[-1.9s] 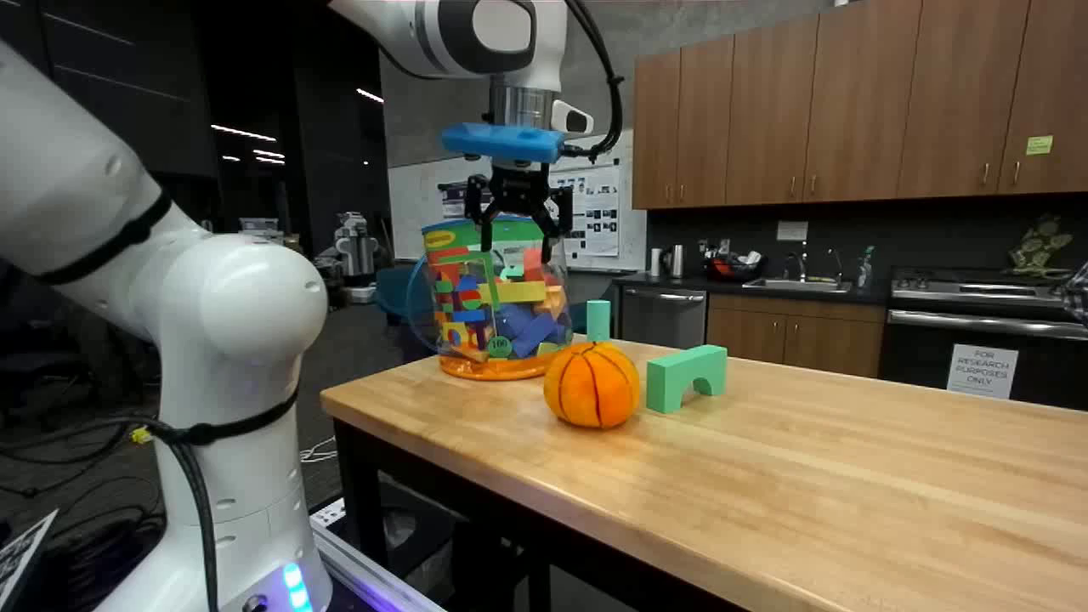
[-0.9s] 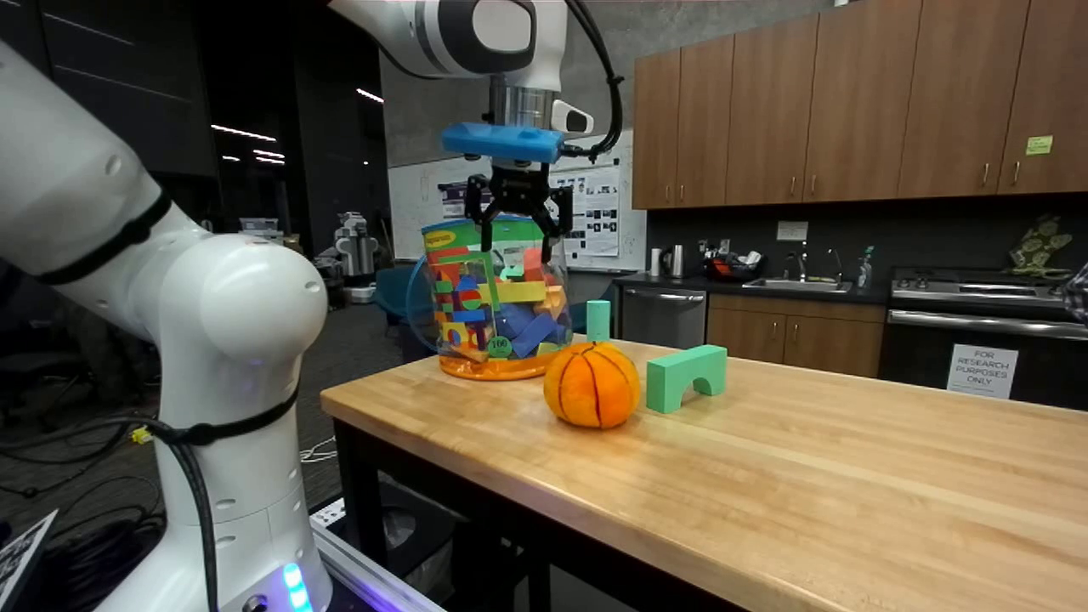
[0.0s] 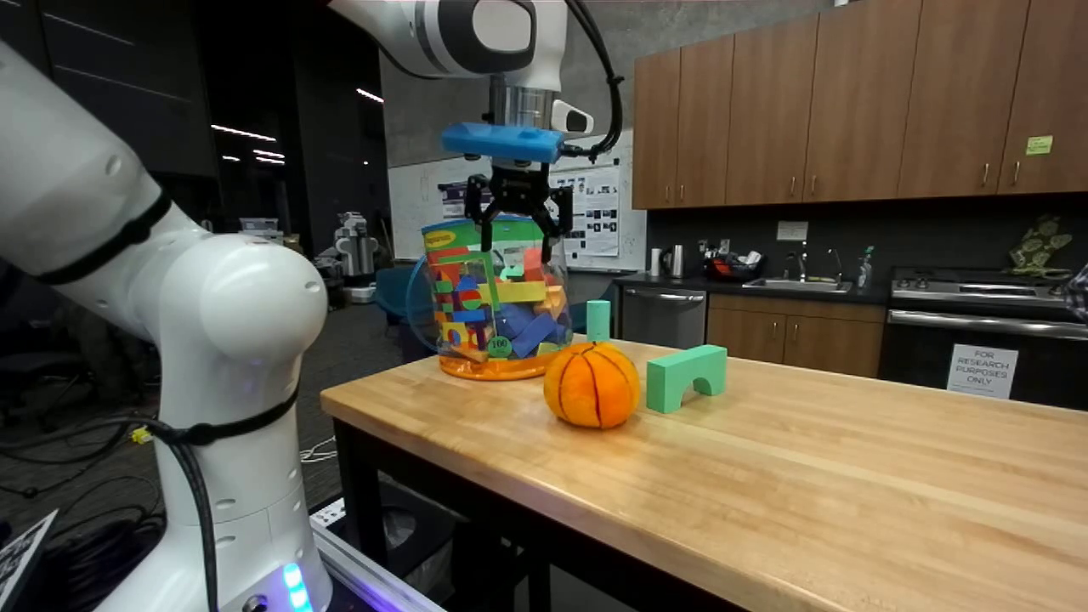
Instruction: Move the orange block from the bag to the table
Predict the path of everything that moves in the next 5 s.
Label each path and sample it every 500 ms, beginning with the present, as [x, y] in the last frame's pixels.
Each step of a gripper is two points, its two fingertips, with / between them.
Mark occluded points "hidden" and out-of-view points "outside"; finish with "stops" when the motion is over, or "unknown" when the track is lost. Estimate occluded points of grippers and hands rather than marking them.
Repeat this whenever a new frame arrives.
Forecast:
gripper: [543, 264]/[488, 254] [543, 264]/[488, 254] [543, 264]/[488, 254] [562, 234]/[505, 228] [566, 153]/[509, 164] [549, 114]/[497, 130] [551, 114]/[499, 130] [551, 114]/[499, 130] [548, 114]/[497, 130] [522, 103]/[476, 119] [502, 126]/[461, 138]

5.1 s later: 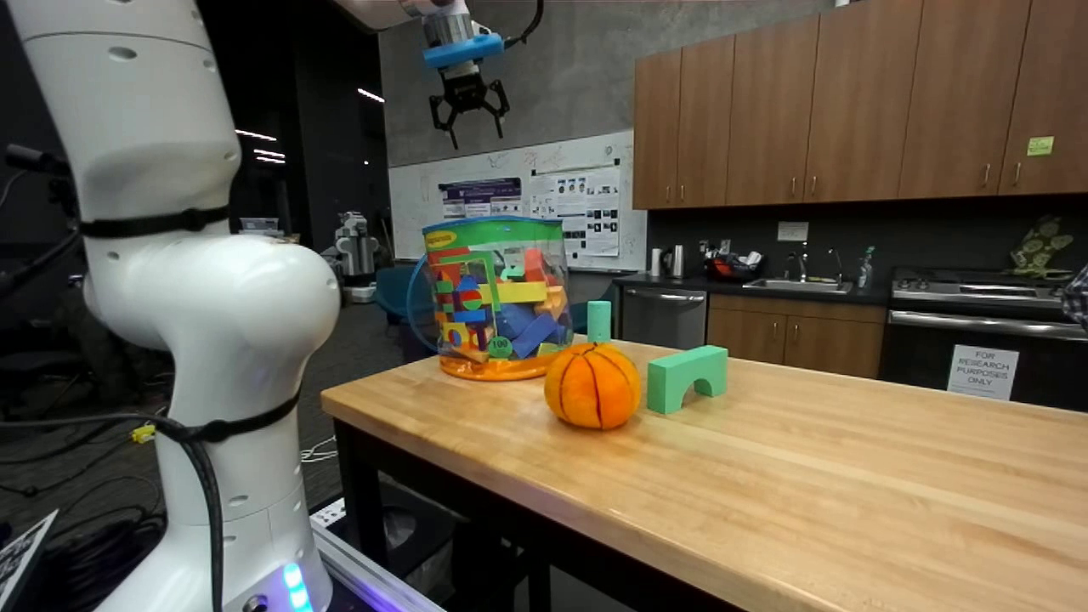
gripper: [500, 139]/[459, 150] [499, 179]/[459, 186] [498, 186]/[458, 191] [504, 195]/[464, 200] [526, 223]/[486, 226] [542, 224]/[503, 230] [550, 224]/[512, 233] [548, 228]/[510, 237] [544, 242]/[507, 249] [540, 251]/[503, 257] [542, 268]/[512, 273]

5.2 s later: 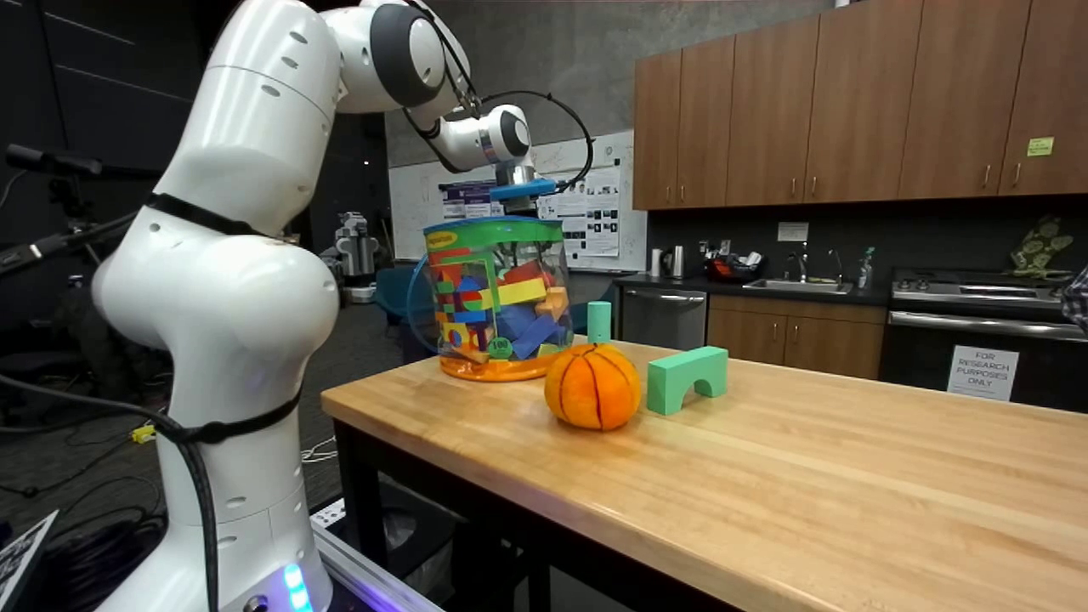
orange rectangular block: [525, 282] [528, 275] [530, 267] [543, 230] [558, 192] [573, 167] [589, 178] [604, 212] [603, 252] [587, 278] [570, 287]
green cylinder block: [598, 328] [598, 328] [598, 328] [598, 328] [598, 328] [598, 328] [598, 328] [598, 328] [593, 330] [582, 332] [567, 333]
gripper: [540, 268]/[517, 271] [540, 268]/[524, 270] [539, 253]/[522, 255] [551, 221]/[533, 224] [564, 178]/[546, 182] [583, 146]/[563, 150] [599, 164]/[577, 166] [621, 199]/[598, 199] [619, 247]/[596, 243] [603, 279]/[581, 274] [584, 284]/[563, 277]

